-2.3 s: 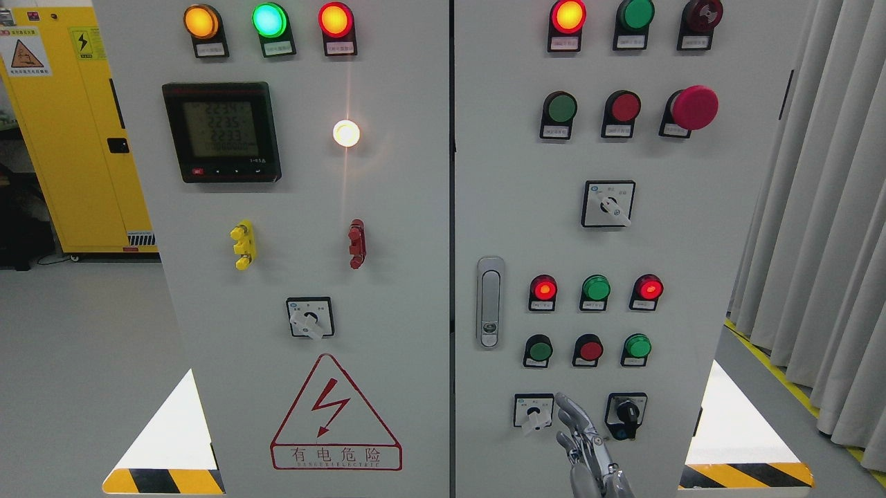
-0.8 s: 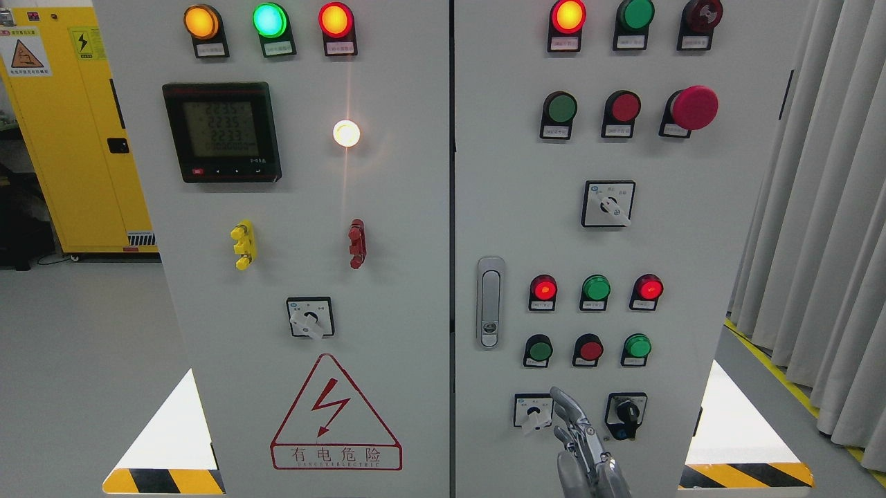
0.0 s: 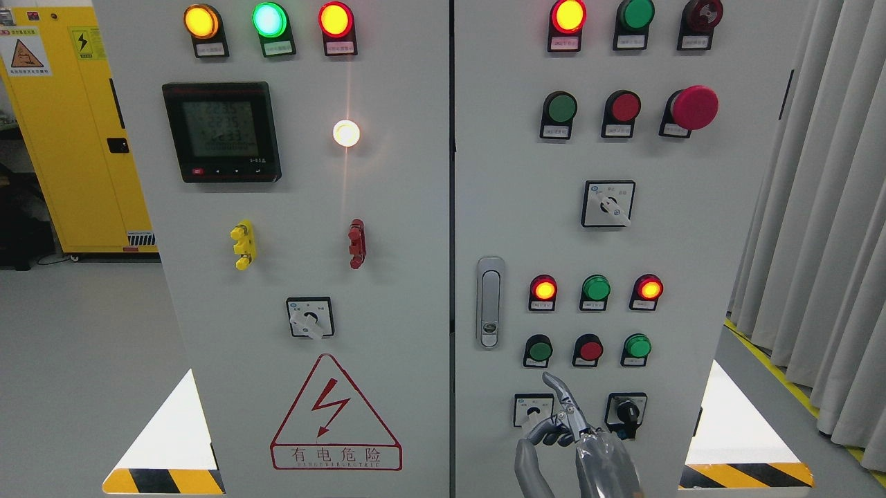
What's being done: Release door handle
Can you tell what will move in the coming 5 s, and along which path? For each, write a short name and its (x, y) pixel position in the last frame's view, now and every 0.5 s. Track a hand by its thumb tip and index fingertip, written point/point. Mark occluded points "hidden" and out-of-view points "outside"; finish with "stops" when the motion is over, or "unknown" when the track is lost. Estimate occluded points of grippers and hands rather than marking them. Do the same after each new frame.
grey five-fingered robot hand: (523, 441)/(544, 373) (498, 433)/(525, 356) (474, 425)/(502, 345) (459, 415)/(490, 334) (455, 407)/(486, 328) (454, 401)/(486, 327) (455, 399)/(487, 324) (457, 399)/(487, 324) (457, 402)/(488, 325) stops

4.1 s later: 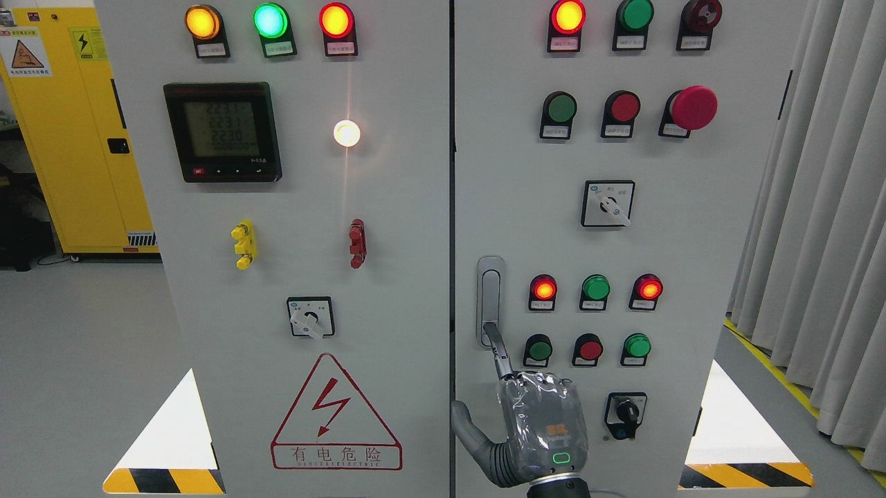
grey five-fingered robot hand: (457, 403)/(489, 325) (456, 406)/(489, 328) (456, 409)/(489, 330) (455, 413)/(488, 333) (456, 417)/(486, 338) (458, 413)/(489, 335) (461, 408)/(487, 346) (462, 400)/(488, 373) (457, 392)/(496, 397) (457, 378)/(503, 393) (462, 359)/(509, 378)

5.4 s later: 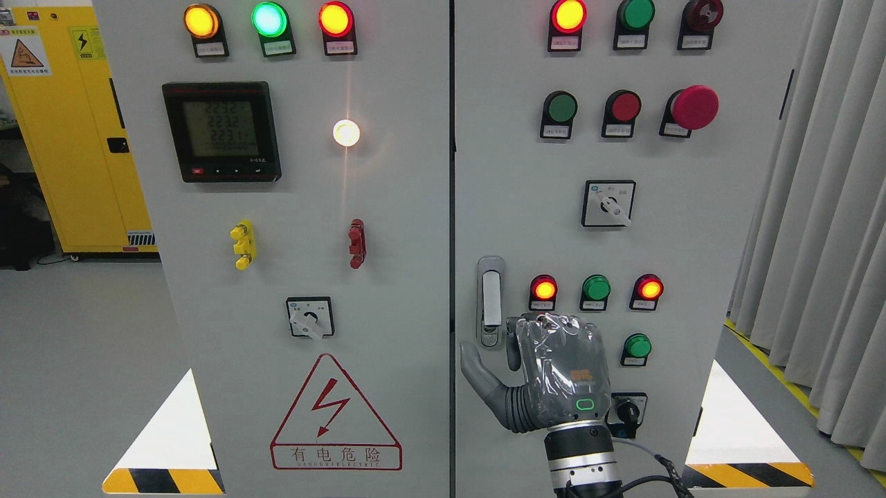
grey five-fingered robot hand: (467, 343)/(514, 365) (468, 335)/(515, 358) (470, 329)/(517, 353) (473, 325)/(517, 349) (475, 322)/(518, 347) (475, 321)/(518, 345) (476, 319)/(518, 344) (480, 317)/(521, 344) (485, 315)/(523, 344) stops

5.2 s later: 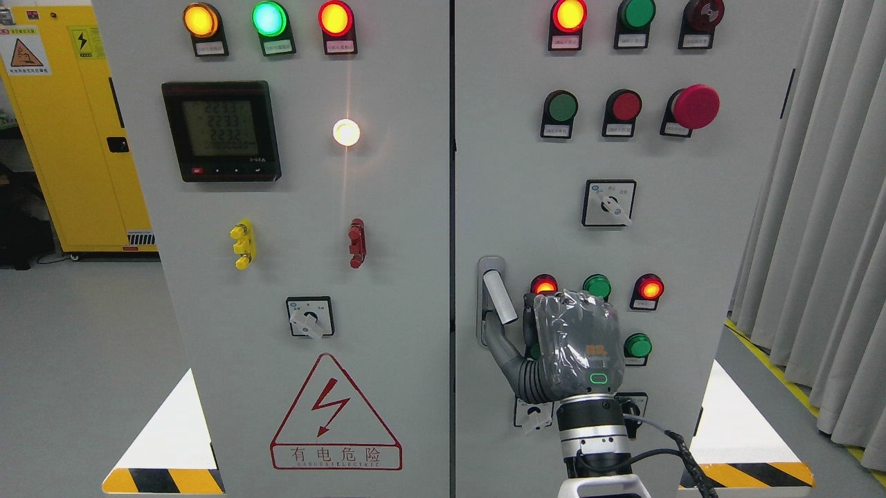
grey five-fingered robot hand: (491, 311)/(529, 343) (496, 312)/(531, 342) (499, 313)/(534, 342) (504, 310)/(537, 340) (509, 307)/(540, 338) (515, 304)/(544, 335) (517, 302)/(545, 333) (519, 301)/(546, 331) (520, 299)/(547, 330) (524, 302)/(549, 336) (542, 326)/(560, 352)

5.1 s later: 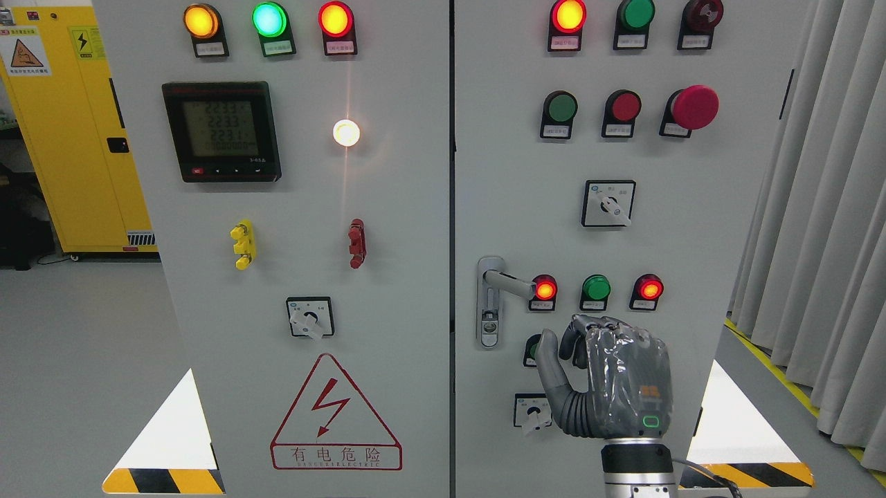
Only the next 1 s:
grey five-fingered robot hand: (547, 332)/(563, 356) (576, 345)/(585, 325) (596, 348)/(615, 292)

